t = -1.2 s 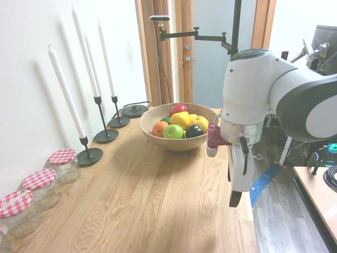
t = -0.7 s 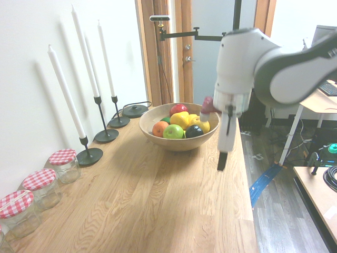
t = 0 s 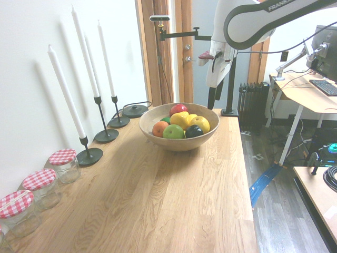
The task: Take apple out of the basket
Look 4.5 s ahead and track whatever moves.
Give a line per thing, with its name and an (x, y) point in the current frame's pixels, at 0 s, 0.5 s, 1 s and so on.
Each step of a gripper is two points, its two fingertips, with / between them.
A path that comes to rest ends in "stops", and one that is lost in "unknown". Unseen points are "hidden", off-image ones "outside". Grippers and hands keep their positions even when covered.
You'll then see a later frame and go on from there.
red apple: (179, 112) (179, 112) (179, 112) (178, 112) (177, 112) (174, 103) (170, 94) (152, 100) (143, 126) (153, 175)
gripper: (216, 98)/(210, 107) (206, 89)/(199, 96) (190, 90)/(183, 98) (182, 103)/(176, 111) (183, 109)/(177, 117) (183, 109)/(176, 117) (176, 96)/(171, 101) (155, 74)/(149, 81) (149, 131)/(142, 142) (159, 175)/(153, 188)

